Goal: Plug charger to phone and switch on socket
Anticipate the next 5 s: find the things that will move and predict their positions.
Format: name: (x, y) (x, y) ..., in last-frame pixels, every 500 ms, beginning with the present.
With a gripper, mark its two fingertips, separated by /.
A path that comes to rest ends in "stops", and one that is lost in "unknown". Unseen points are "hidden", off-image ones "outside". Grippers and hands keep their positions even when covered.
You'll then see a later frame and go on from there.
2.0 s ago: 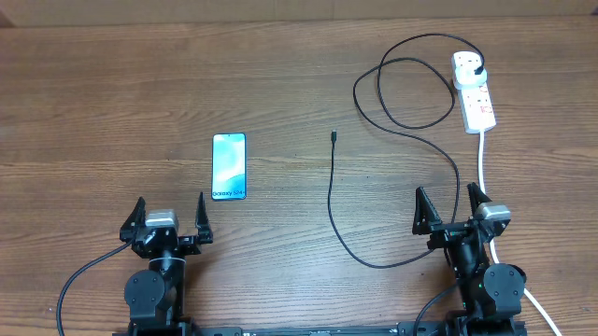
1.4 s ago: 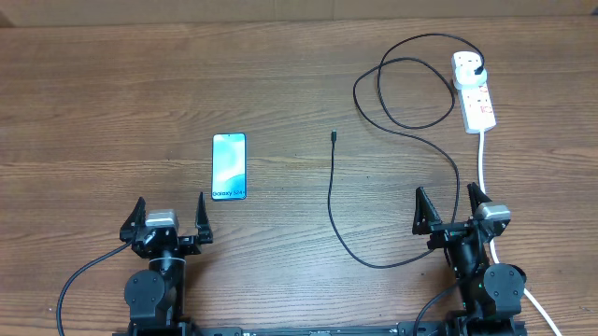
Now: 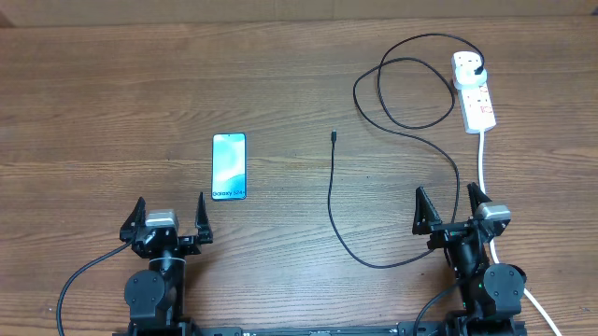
robot's left gripper: (145, 199)/(196, 195) (140, 200)/(192, 194) (144, 199)/(195, 195) (165, 197)/(215, 200) (155, 172)/(209, 176) (200, 114)/(250, 120) (226, 128)/(268, 127) (211, 131)/(255, 125) stops

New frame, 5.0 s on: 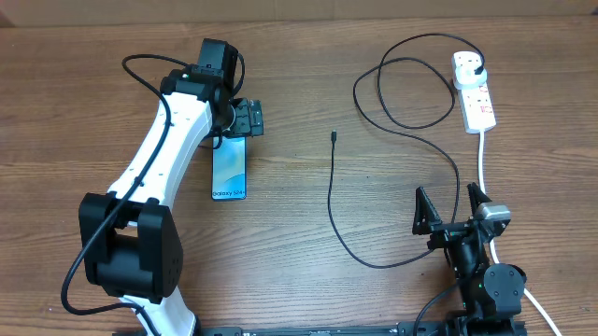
robot's left gripper: (209, 132)/(253, 126) (209, 133)/(253, 127) (209, 133)/(253, 127) (209, 136)/(253, 130) (208, 138)/(252, 133) (209, 150)/(253, 144) (214, 170)/(255, 164) (209, 172)/(250, 164) (205, 177)/(245, 170) stops

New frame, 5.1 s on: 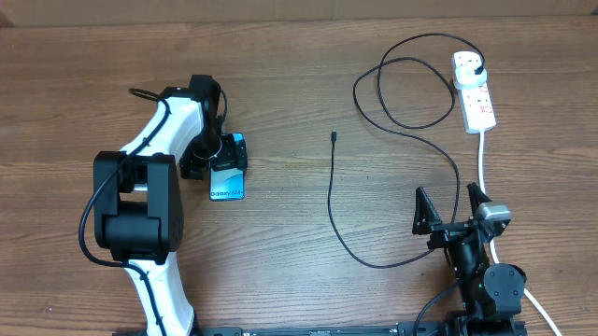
robot's left gripper: (203, 178)/(241, 170) (203, 177)/(242, 170) (203, 178)/(242, 170) (203, 178)/(242, 170) (203, 178)/(242, 170) (204, 177)/(241, 170) (206, 177)/(239, 168) (210, 172)/(242, 159) (215, 170)/(248, 160) (219, 171)/(247, 161) (220, 170)/(245, 161)

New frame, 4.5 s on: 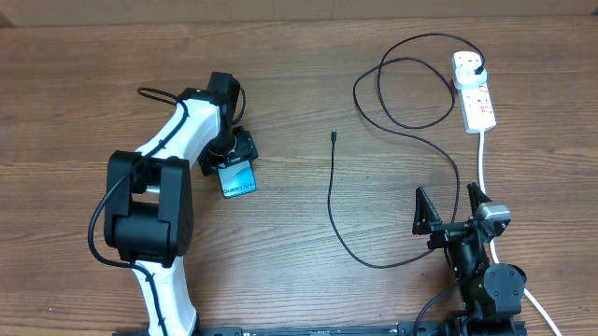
blue-screen smartphone: (234, 163) (234, 163) (234, 163) (232, 155) (231, 149) (230, 149) (229, 146) (236, 145) (254, 144) (271, 142) (274, 140)
robot's left gripper: (219, 171)/(247, 161) (220, 170)/(245, 161) (220, 170)/(245, 162) (217, 154)/(242, 146) (217, 154)/(242, 146) (216, 154)/(241, 146) (217, 151)/(242, 142) (222, 154)/(245, 140) (252, 153)/(271, 134) (268, 162)/(282, 136) (278, 151)/(289, 122)

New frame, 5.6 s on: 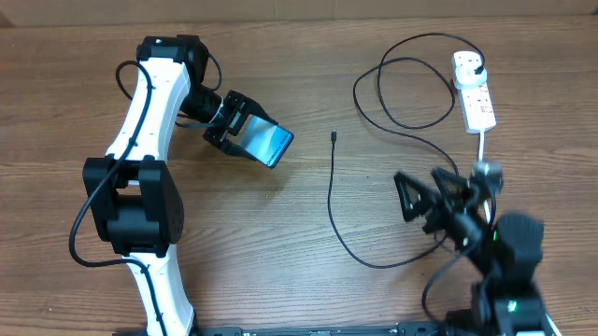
blue-screen smartphone: (262, 139) (247, 138) (244, 143) (259, 150) (269, 155) (275, 159) (278, 161) (280, 162) (280, 164) (291, 139) (305, 108)
robot's left gripper: (256, 153)/(271, 129) (241, 152)/(254, 128) (235, 156)/(247, 133) (252, 161)/(265, 140) (268, 165)/(281, 143) (275, 169)/(289, 147) (279, 170)/(294, 149) (280, 170)/(295, 149) (287, 157)/(287, 157) (254, 131)/(260, 125) (271, 112)/(280, 94)
robot's right gripper: (397, 173)/(431, 167) (351, 132)/(364, 133) (295, 152)/(315, 157) (291, 149)/(309, 161) (282, 157)/(295, 168) (285, 156)/(295, 165) (288, 157)/(295, 162) (291, 159)/(293, 161) (292, 162)/(292, 162) (315, 143)/(315, 143) (325, 102)/(325, 102)

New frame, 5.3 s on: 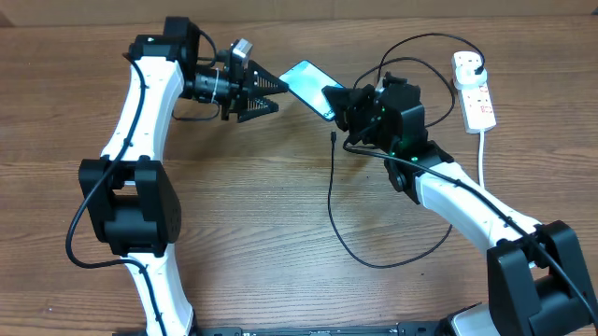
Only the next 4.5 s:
blue-screen smartphone: (313, 90) (312, 85) (310, 80) (309, 76) (308, 75) (309, 74) (308, 73) (307, 74) (299, 77) (269, 88)
robot's left gripper: (280, 104)/(287, 88) (292, 93)/(300, 78) (302, 78)/(309, 63) (304, 74)/(310, 61) (306, 66)/(308, 61) (308, 59)/(308, 59) (307, 61)/(308, 57) (307, 58)/(307, 57) (303, 55)/(303, 55) (265, 69)/(265, 69)
robot's right gripper: (325, 93)/(325, 93) (322, 88)/(322, 88) (320, 83)/(320, 83) (316, 85)/(316, 85) (315, 83)/(315, 83) (316, 82)/(316, 82) (315, 82)/(315, 82) (314, 81)/(313, 83) (282, 99)/(285, 111) (314, 96)/(321, 112)

